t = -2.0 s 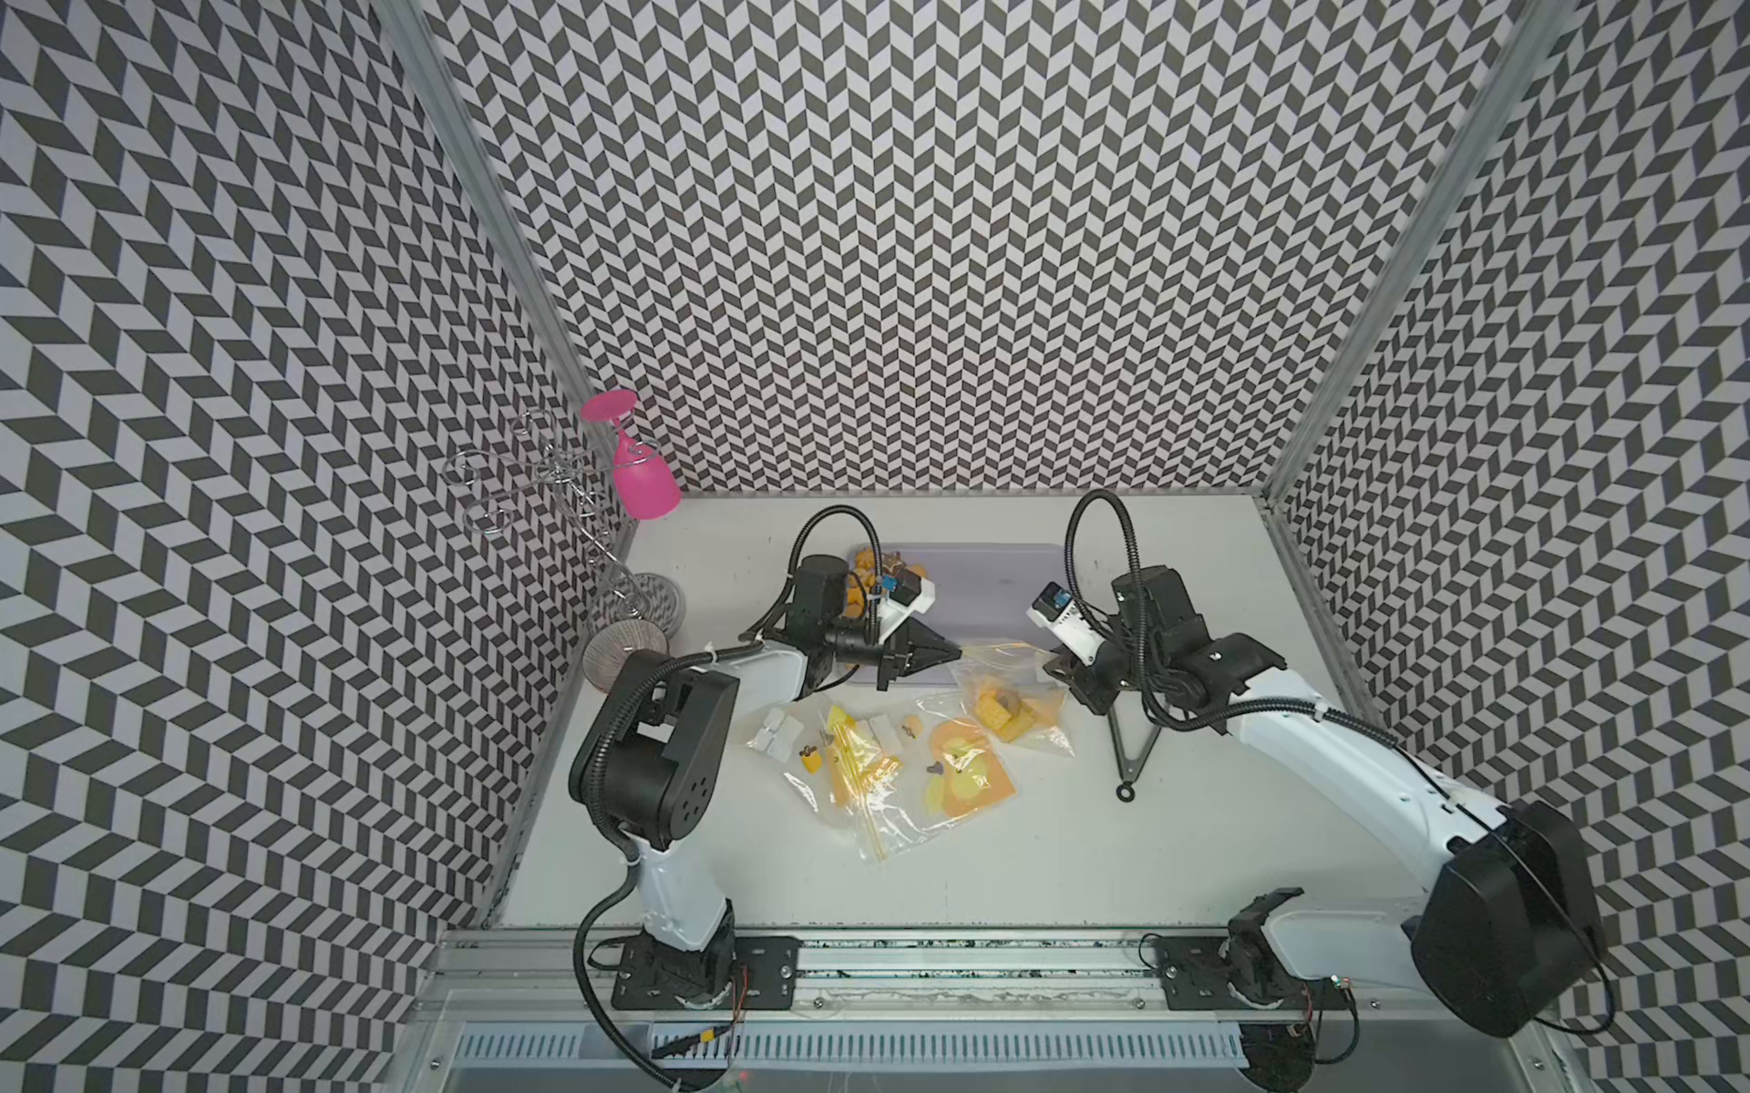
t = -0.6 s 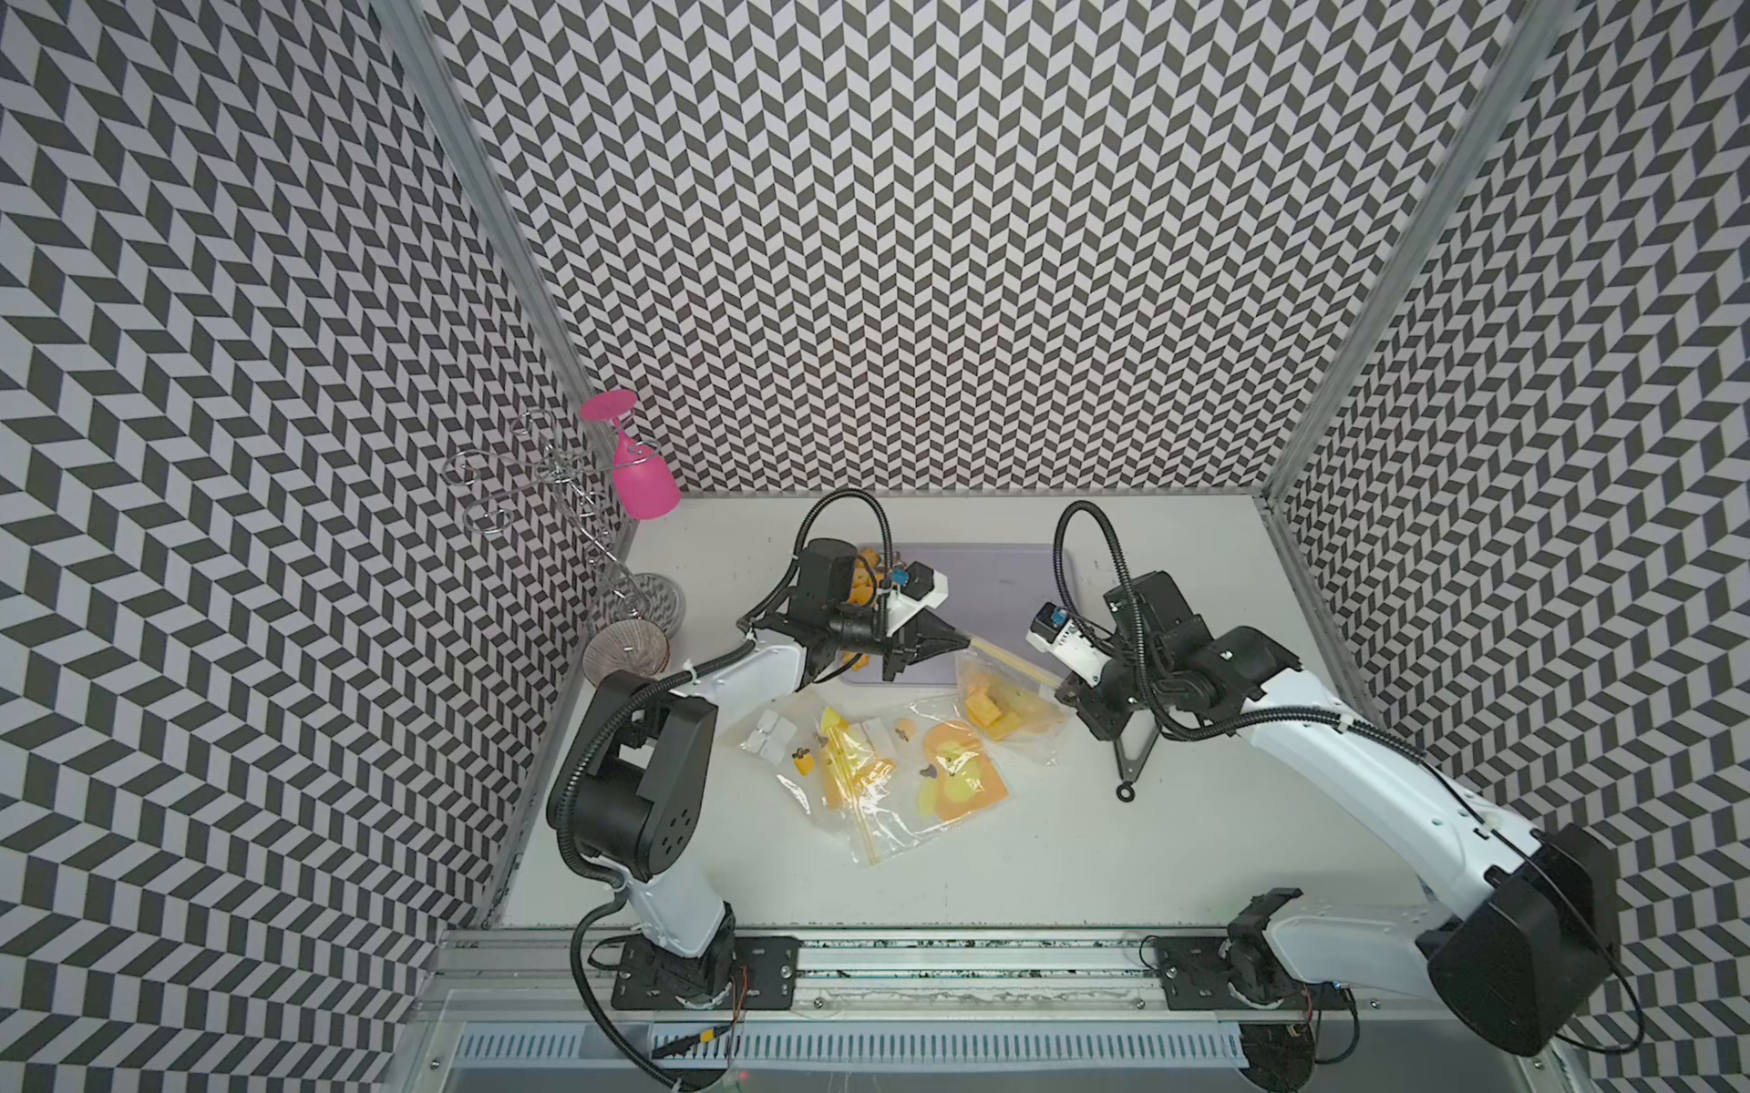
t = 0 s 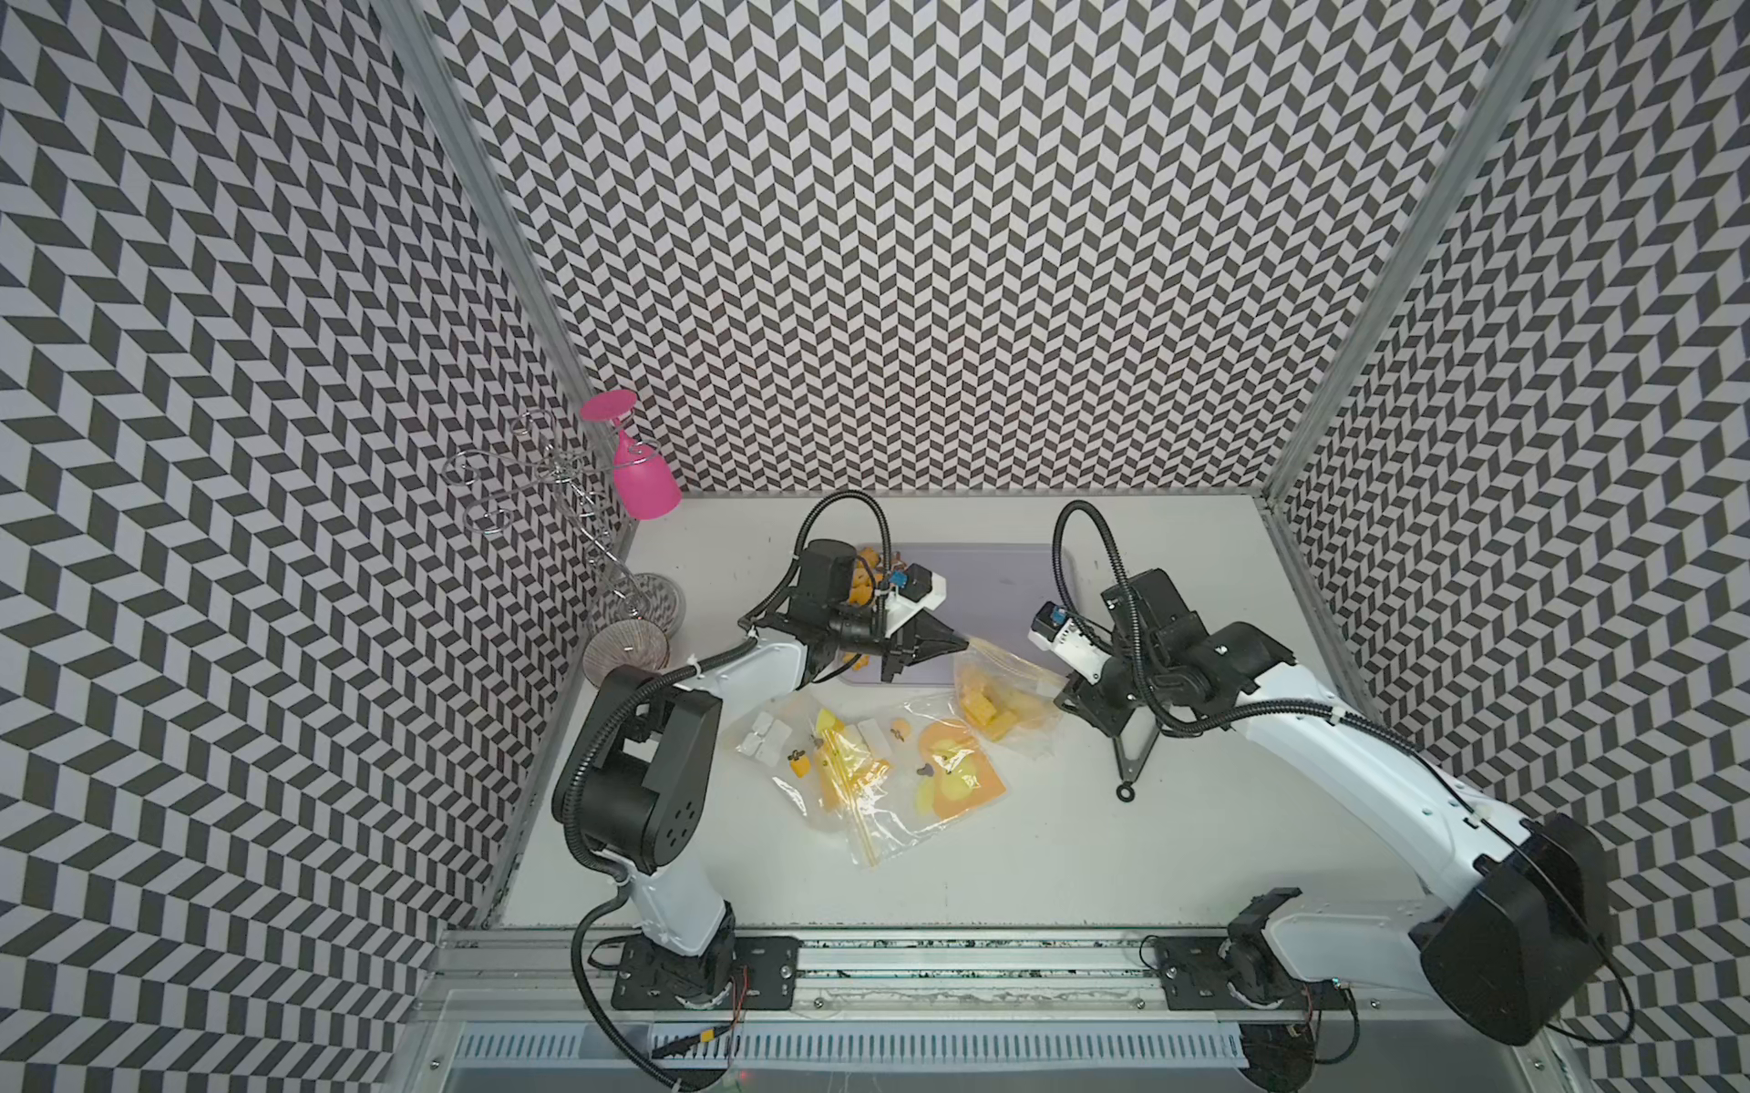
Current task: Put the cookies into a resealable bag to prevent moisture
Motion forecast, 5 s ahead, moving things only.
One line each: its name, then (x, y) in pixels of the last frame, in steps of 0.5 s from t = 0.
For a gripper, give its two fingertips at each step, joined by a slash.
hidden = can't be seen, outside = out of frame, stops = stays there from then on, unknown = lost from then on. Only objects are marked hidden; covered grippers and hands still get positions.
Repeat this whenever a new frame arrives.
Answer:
right gripper: (1064, 686)/(1055, 702) (1060, 674)/(1055, 683) (1051, 670)/(1048, 678) (1042, 661)/(1039, 669) (1034, 659)/(1031, 667) (1024, 655)/(1021, 663) (1015, 653)/(1012, 661) (1007, 650)/(1004, 659) (999, 650)/(996, 659) (990, 652)/(987, 661) (982, 656)/(979, 664)

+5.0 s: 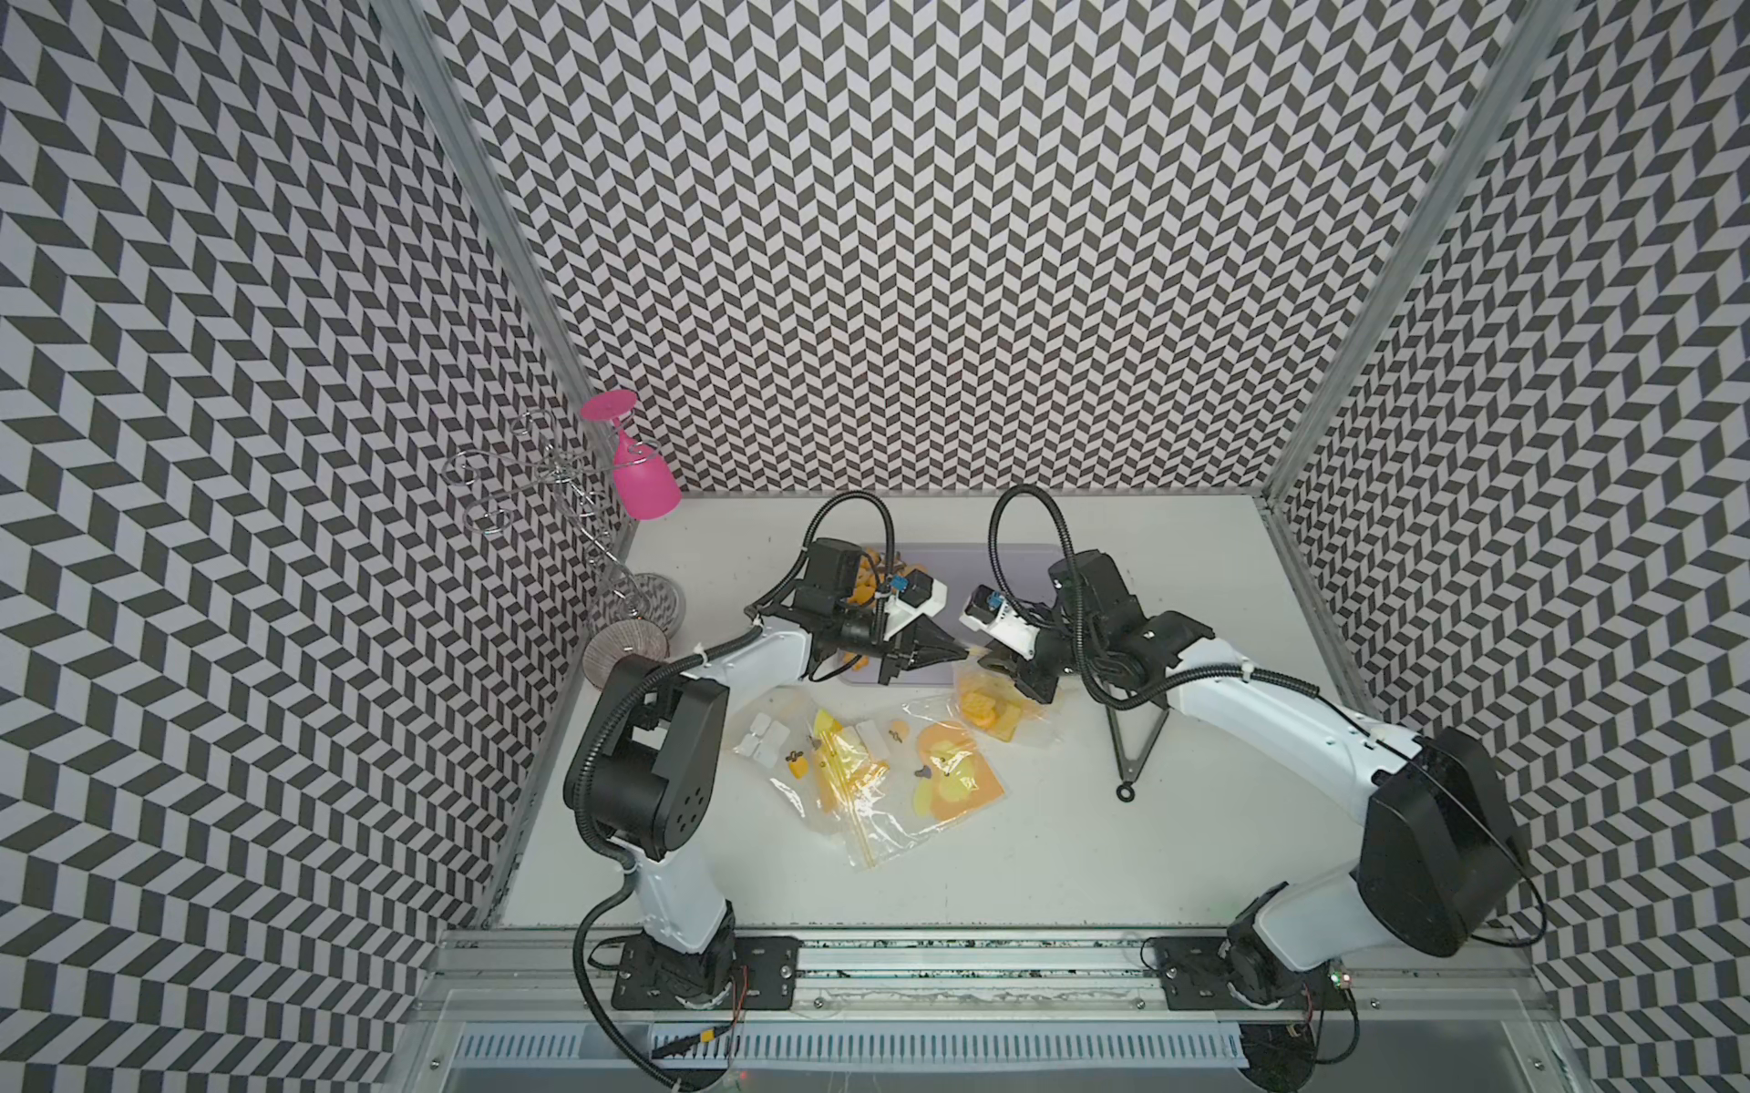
clear resealable bag of cookies: (1003, 697) (1003, 697) (1003, 697) (1003, 697) (1005, 697) (1018, 684) (1037, 663) (1056, 642) (1147, 602) (1249, 599) (1267, 609)
left gripper: (968, 650)/(968, 656) (968, 650)/(968, 656) (968, 650)/(968, 656) (970, 652)/(970, 657) (971, 653)/(971, 659) (966, 633)/(972, 650) (958, 601)/(975, 635) (949, 568)/(978, 621) (940, 602)/(985, 646) (906, 661)/(958, 671) (881, 673)/(919, 657)
right gripper: (982, 656)/(979, 664) (977, 651)/(974, 659) (974, 649)/(972, 657) (985, 651)/(982, 659) (1027, 669)/(1024, 678) (1061, 671)/(1059, 679) (1081, 654)/(1078, 664) (1100, 638)/(1097, 648) (1169, 587)/(1166, 598) (1259, 556)/(1256, 567) (1266, 551)/(1259, 572)

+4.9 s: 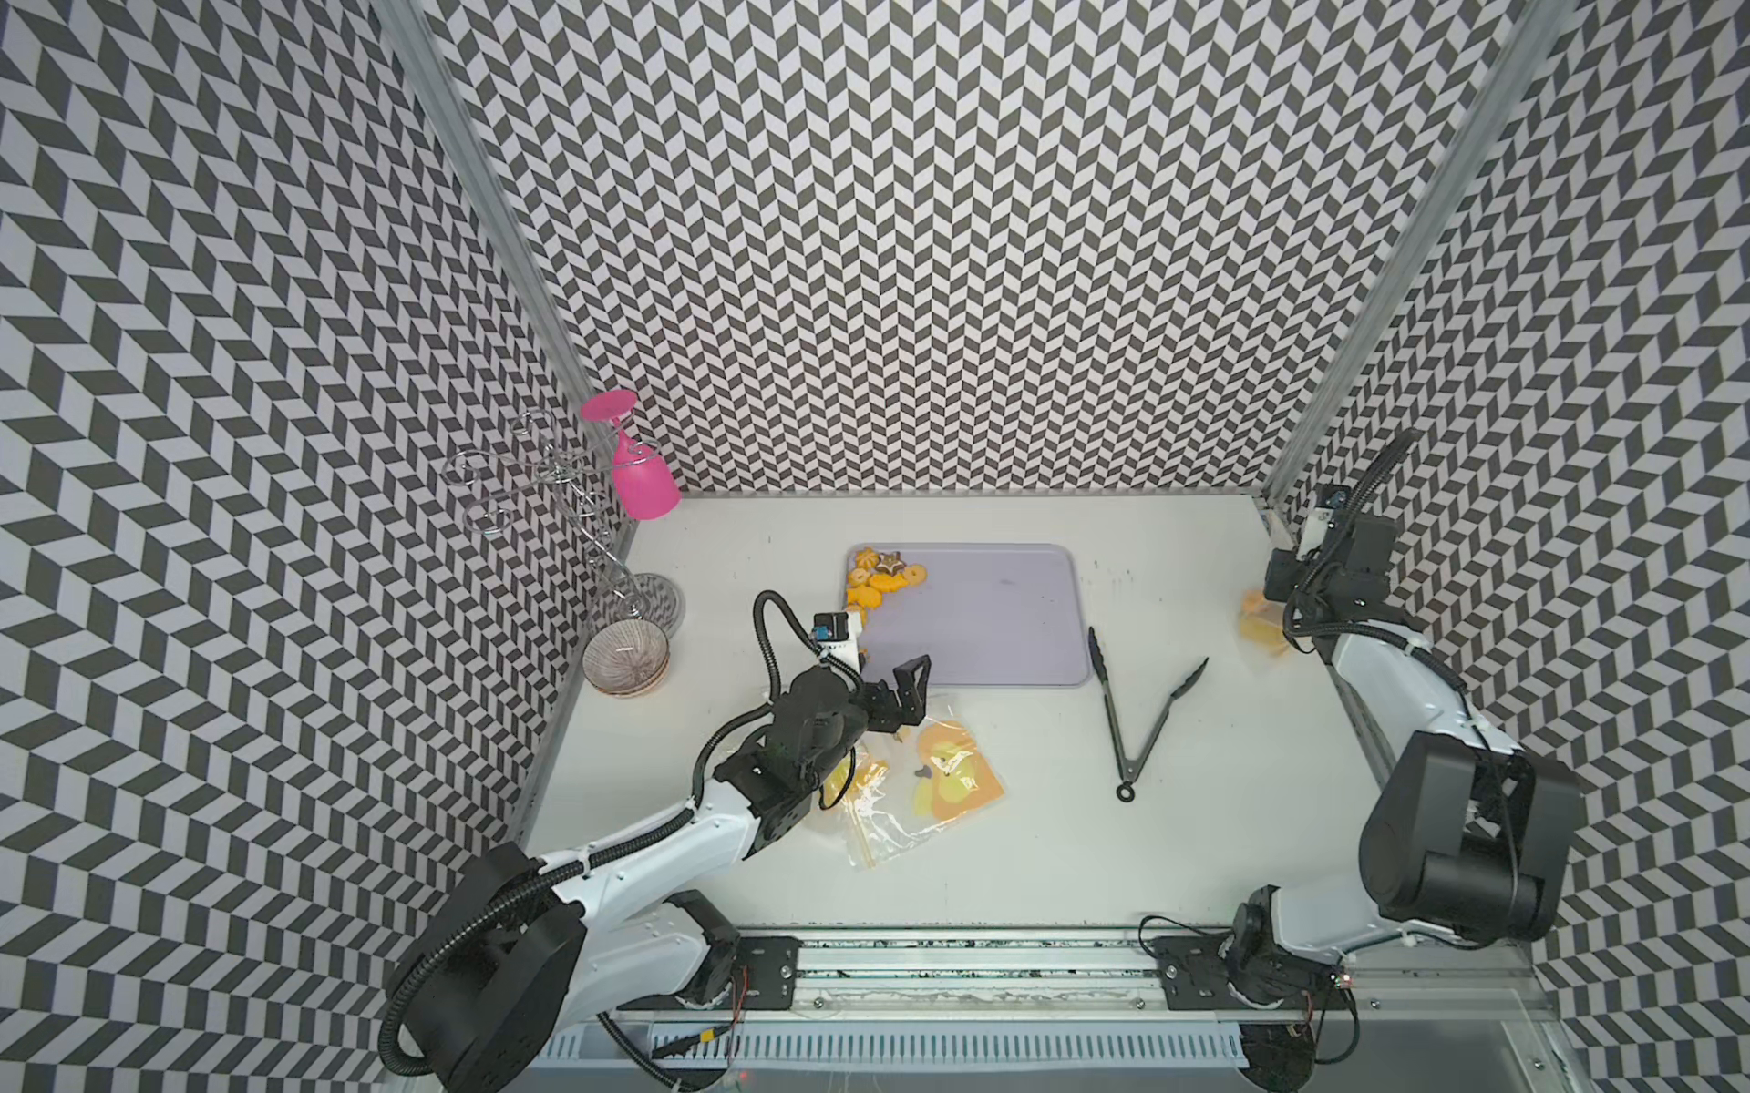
clear bag with orange and yellow print: (916, 779) (916, 779) (916, 779) (916, 779) (916, 779) (916, 779) (918, 781) (992, 764) (1008, 760) (1030, 713) (1056, 620)
left gripper: (891, 672)/(930, 659) (853, 674)/(889, 654) (814, 679)/(848, 661) (824, 690)/(857, 680) (823, 689)/(856, 680) (812, 683)/(845, 673) (811, 680)/(846, 669) (873, 721)/(904, 715) (888, 752)/(910, 749) (870, 688)/(900, 686) (856, 609)/(905, 618)
right gripper: (1274, 563)/(1269, 574) (1244, 518)/(1232, 565) (1081, 620)/(1048, 649) (981, 699)/(952, 719) (962, 715)/(943, 731) (957, 717)/(947, 730) (963, 725)/(960, 734) (1049, 729)/(1046, 738) (1066, 724)/(1063, 733) (1091, 671)/(1088, 680) (1142, 591)/(1139, 599)

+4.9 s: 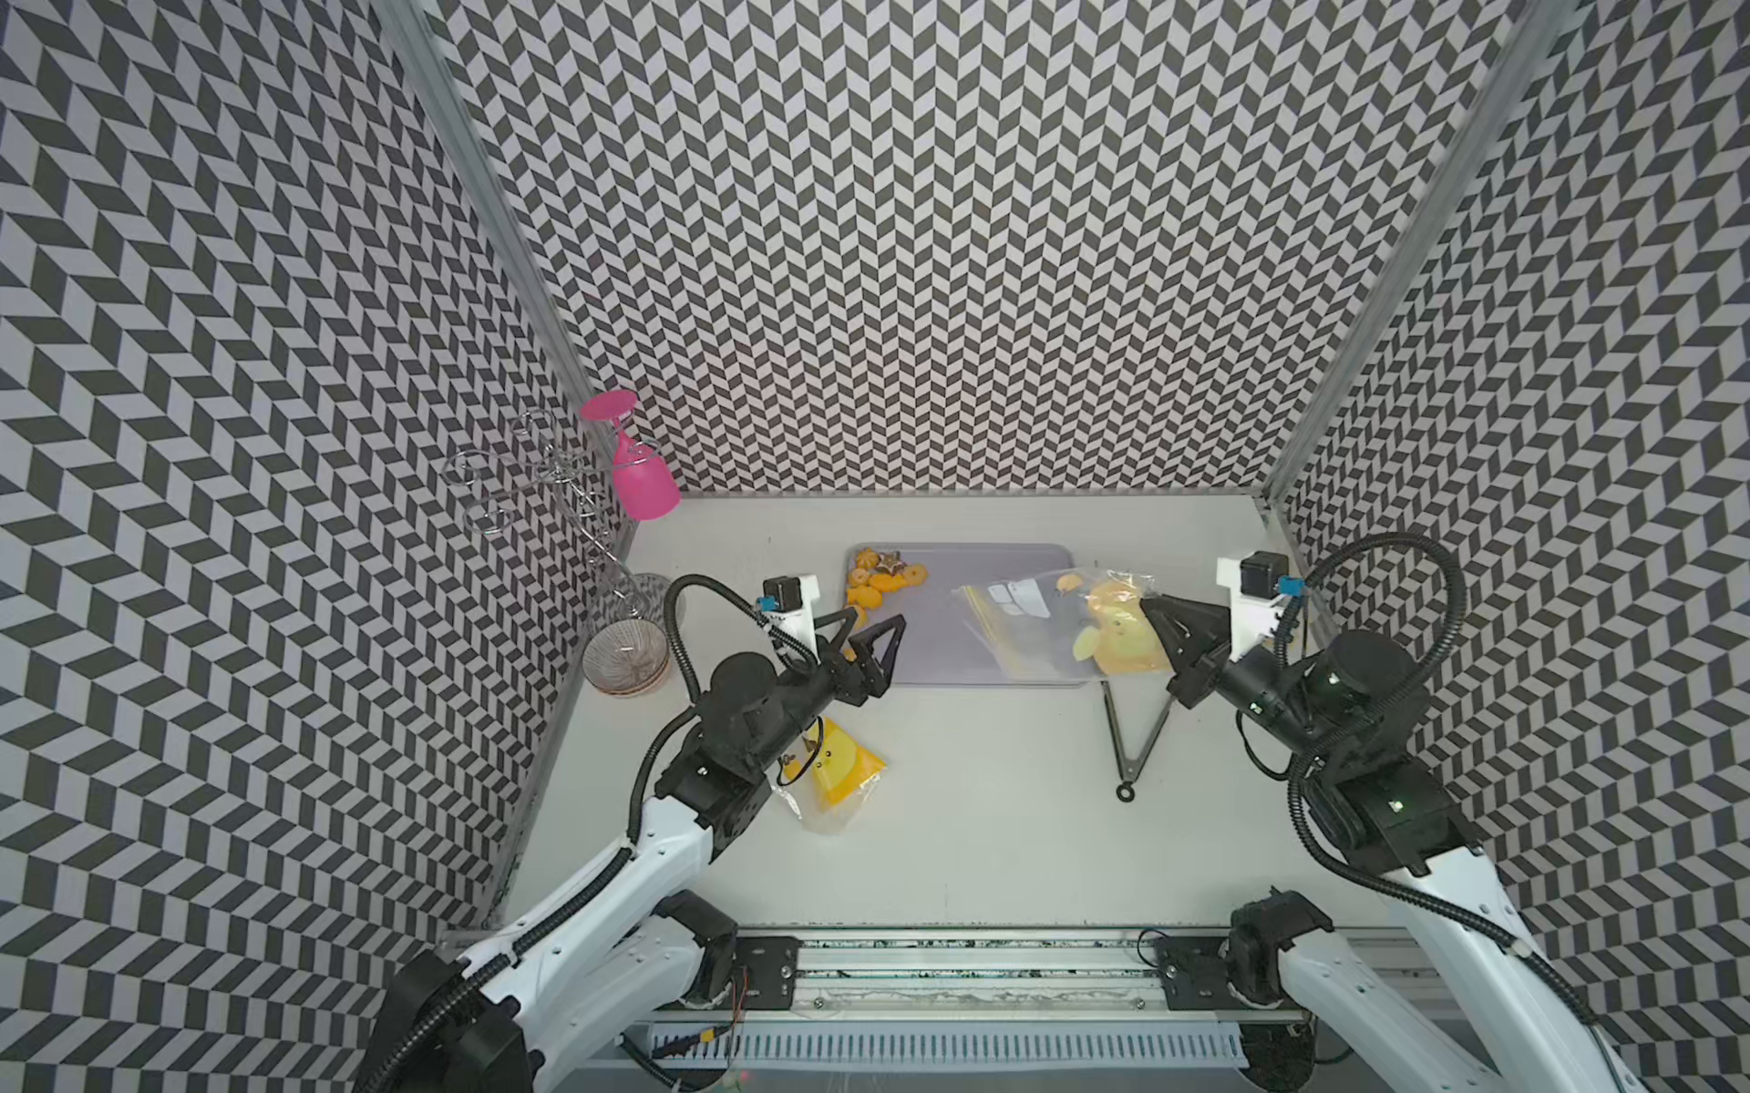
clear bag with orange and yellow print: (1058, 623) (1041, 602) stops
left gripper: (856, 612)/(905, 618) (854, 587)/(903, 621) (881, 593)/(917, 649) (903, 607)/(932, 672) (907, 611)/(936, 674) (909, 614)/(937, 673) (913, 616)/(942, 673) (918, 617)/(948, 675) (911, 614)/(941, 669) stops
right gripper: (1143, 596)/(1140, 604) (1133, 559)/(1131, 567) (1131, 544)/(1128, 552) stops

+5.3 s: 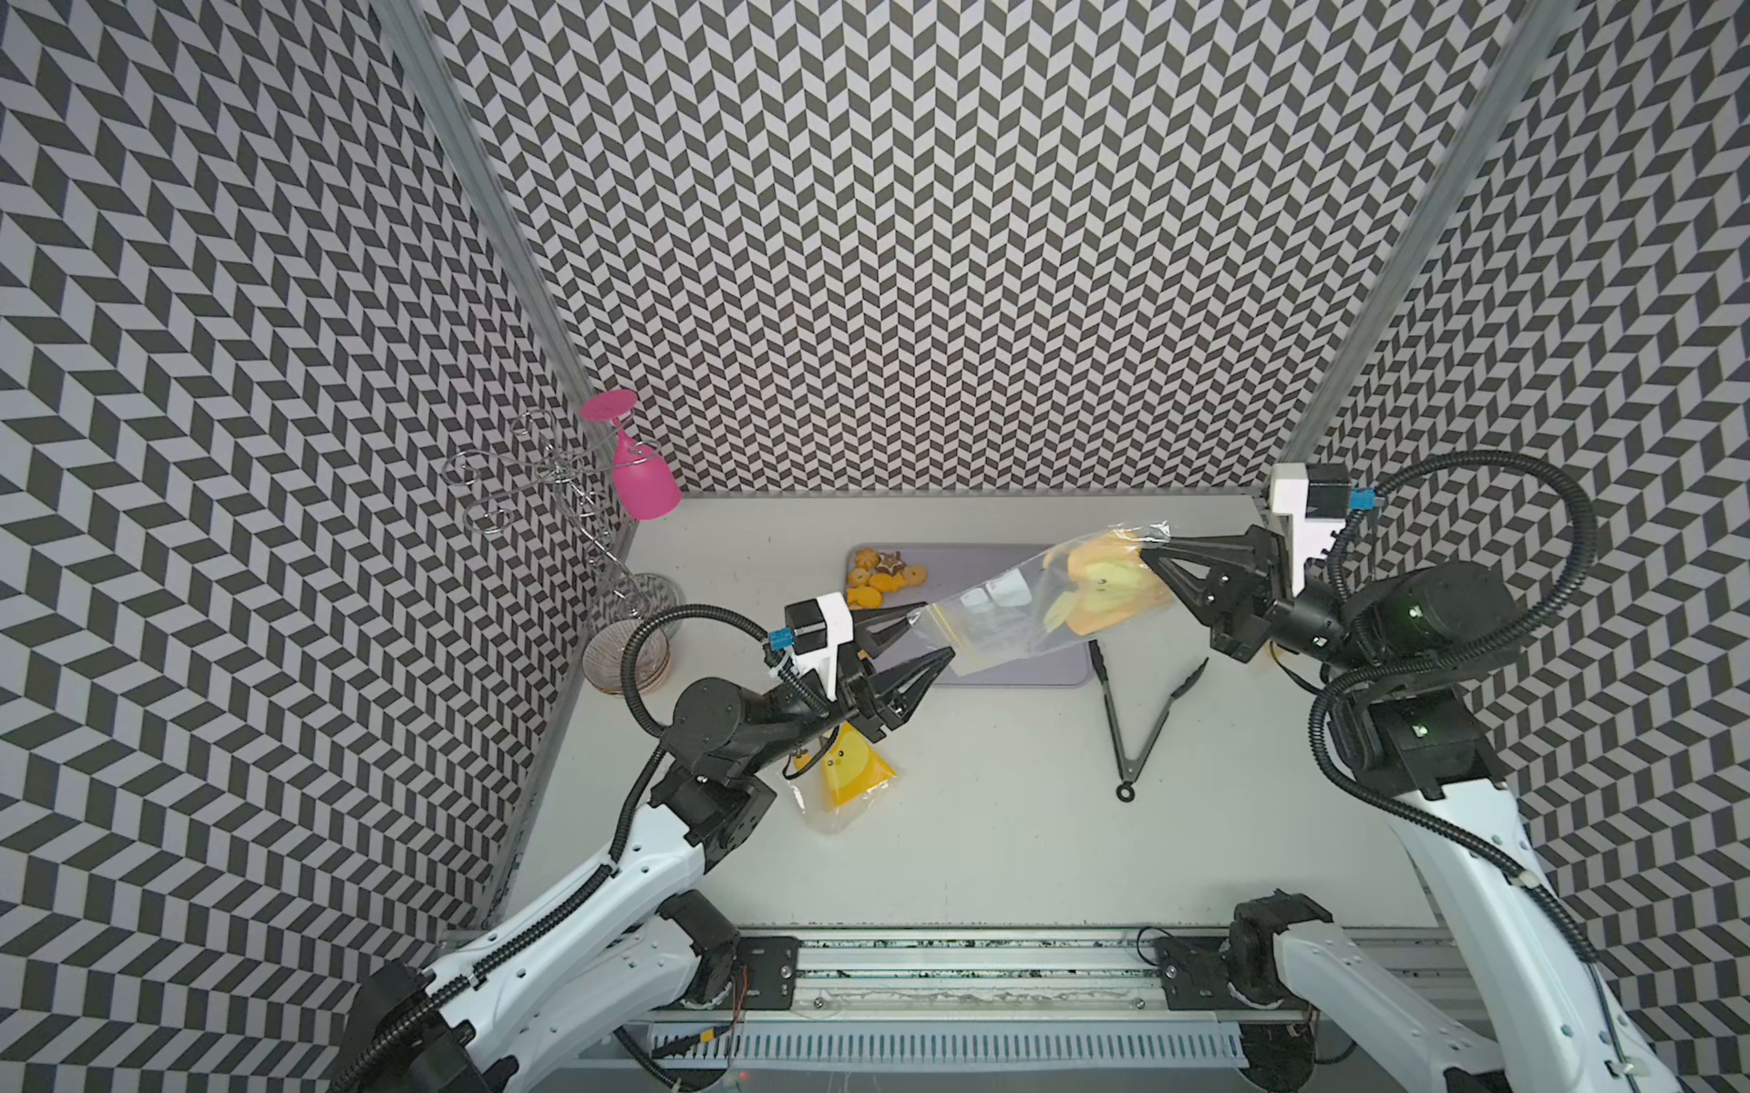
clear bag with orange and yellow print: (1039, 598) (1040, 599) (1041, 601) (1042, 602) (1041, 606) (1039, 609) (1023, 583) (877, 536) (775, 557) (767, 597) (775, 578)
left gripper: (927, 604)/(957, 650) (925, 609)/(953, 656) (923, 614)/(949, 661) (924, 614)/(944, 661) (928, 627)/(941, 663) (930, 654)/(941, 674) (923, 615)/(929, 632) (838, 536)/(841, 549) (784, 546)/(792, 552) (784, 590)/(796, 589) (773, 575)/(789, 570)
right gripper: (1143, 546)/(1140, 555) (1145, 548)/(1142, 556) (1147, 549)/(1144, 557) (1147, 550)/(1145, 559) (1144, 554)/(1141, 562) (1141, 556)/(1139, 565) (1132, 562)/(1143, 594) (1122, 626)/(1132, 670) (1117, 682)/(1113, 717) (1109, 702)/(1102, 738) (1119, 691)/(1110, 726)

